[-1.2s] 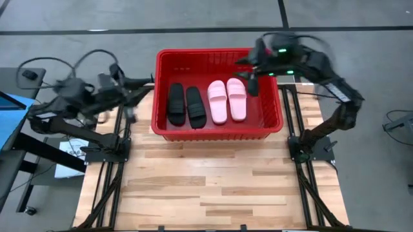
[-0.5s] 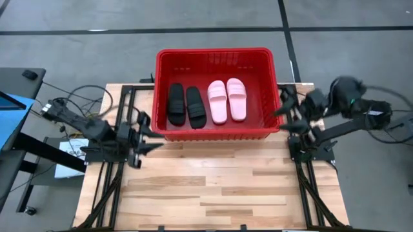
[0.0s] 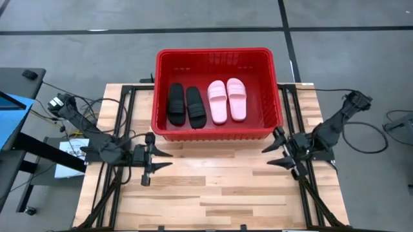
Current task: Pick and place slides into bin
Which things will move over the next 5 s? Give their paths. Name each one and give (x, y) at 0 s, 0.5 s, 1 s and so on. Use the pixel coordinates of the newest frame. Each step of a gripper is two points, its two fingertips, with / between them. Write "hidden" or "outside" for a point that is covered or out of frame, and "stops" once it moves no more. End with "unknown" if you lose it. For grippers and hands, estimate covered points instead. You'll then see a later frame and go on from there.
robot's left gripper: (173, 157)/(173, 163) (170, 138)/(169, 144) (171, 147)/(170, 153) (166, 147)/(165, 152) (156, 139)/(156, 144) stops
robot's right gripper: (267, 162)/(263, 152) (292, 156)/(285, 147) (284, 161)/(278, 153) (279, 168)/(272, 161) (278, 167)/(272, 160) (277, 168)/(272, 160) (280, 178)/(273, 171) (277, 175)/(271, 168) stops

